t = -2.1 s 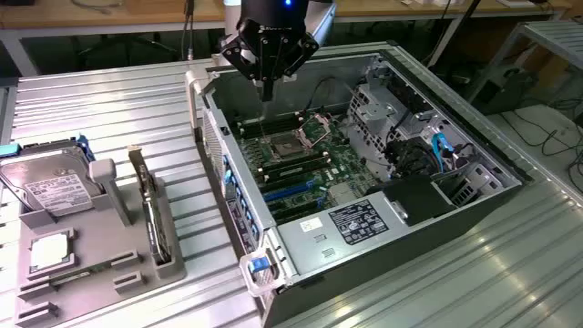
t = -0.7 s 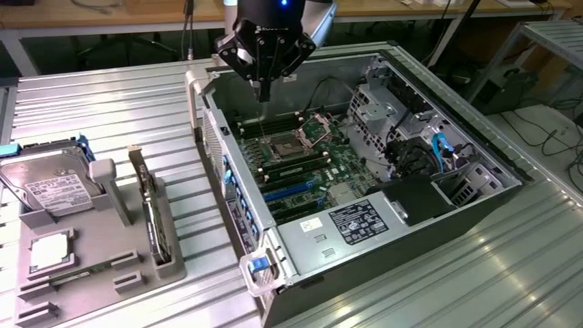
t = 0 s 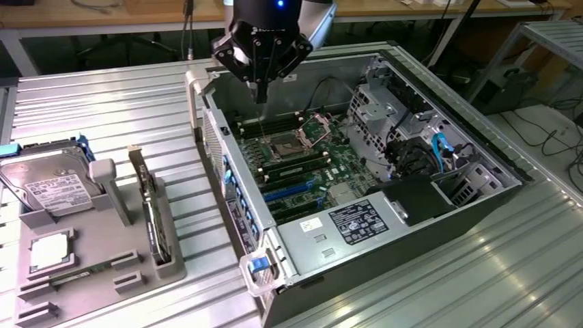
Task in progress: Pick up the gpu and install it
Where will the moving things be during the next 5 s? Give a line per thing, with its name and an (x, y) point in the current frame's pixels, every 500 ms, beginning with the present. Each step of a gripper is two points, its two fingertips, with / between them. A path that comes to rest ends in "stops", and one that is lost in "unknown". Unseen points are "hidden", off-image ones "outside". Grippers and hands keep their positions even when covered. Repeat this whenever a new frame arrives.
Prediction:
gripper: (260, 99)/(259, 100) (258, 101)/(257, 101) (257, 102)/(256, 102) (255, 103)/(255, 104) (253, 105)/(253, 105) (251, 106)/(250, 106) (247, 108)/(247, 108) (245, 110)/(244, 110) (238, 111)/(238, 111) (232, 113)/(232, 113) (227, 114)/(226, 114)

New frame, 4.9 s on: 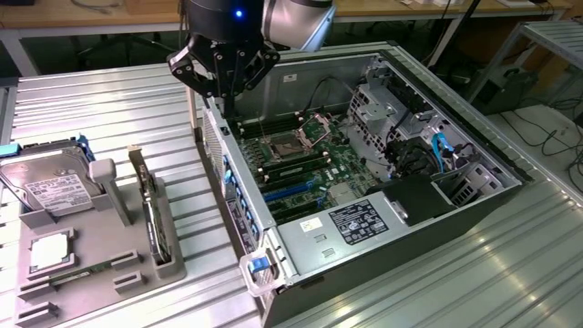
gripper: (228, 114)/(228, 114) (223, 115)/(223, 115) (220, 117)/(219, 117) (217, 118)/(217, 118) (213, 120)/(213, 120) (210, 121)/(210, 121) (207, 122)/(206, 122) (202, 123)/(202, 123) (196, 125)/(195, 125) (192, 126)/(191, 126) (187, 128)/(187, 128)

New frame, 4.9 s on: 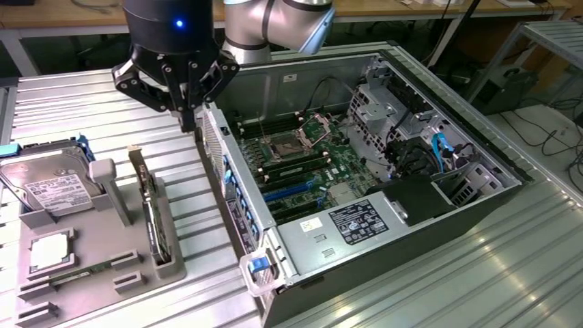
gripper: (188, 128)/(188, 128) (182, 130)/(181, 130) (174, 132)/(174, 132) (168, 135)/(167, 136) (162, 138)/(161, 138) (153, 141)/(152, 141) (144, 144)/(144, 144) (135, 147)/(134, 147) (125, 151)/(124, 151) (116, 154)/(116, 154) (113, 155)/(112, 155)

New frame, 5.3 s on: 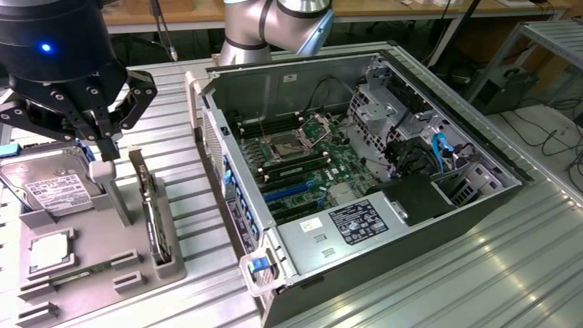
gripper: (113, 155)/(112, 155) (113, 155)/(112, 155) (113, 155)/(112, 156) (124, 152)/(100, 158) (135, 148)/(87, 160) (143, 148)/(89, 160) (146, 152)/(93, 164) (149, 156)/(99, 169) (153, 162)/(104, 174) (155, 167)/(106, 179) (156, 171)/(109, 184)

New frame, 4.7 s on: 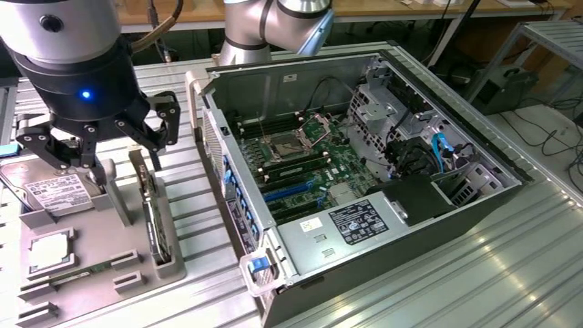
gripper: (155, 168)/(107, 181) (157, 173)/(110, 186) (158, 178)/(112, 190) (160, 182)/(114, 195) (161, 186)/(116, 199) (162, 191)/(119, 204) (164, 195)/(121, 208) (165, 199)/(123, 211) (166, 202)/(125, 215) (168, 206)/(127, 218) (169, 209)/(129, 221)

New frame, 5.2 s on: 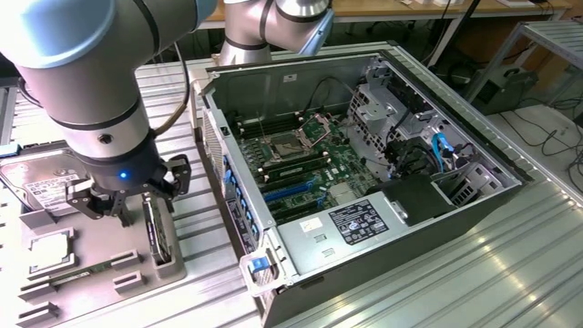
gripper: (169, 210)/(130, 222) (170, 211)/(131, 223) (170, 211)/(131, 223) (171, 213)/(132, 225) (172, 217)/(134, 229) (172, 217)/(134, 229) (172, 218)/(135, 230) (169, 220)/(140, 229) (170, 220)/(142, 229) (165, 222)/(148, 228) (164, 223)/(152, 227)

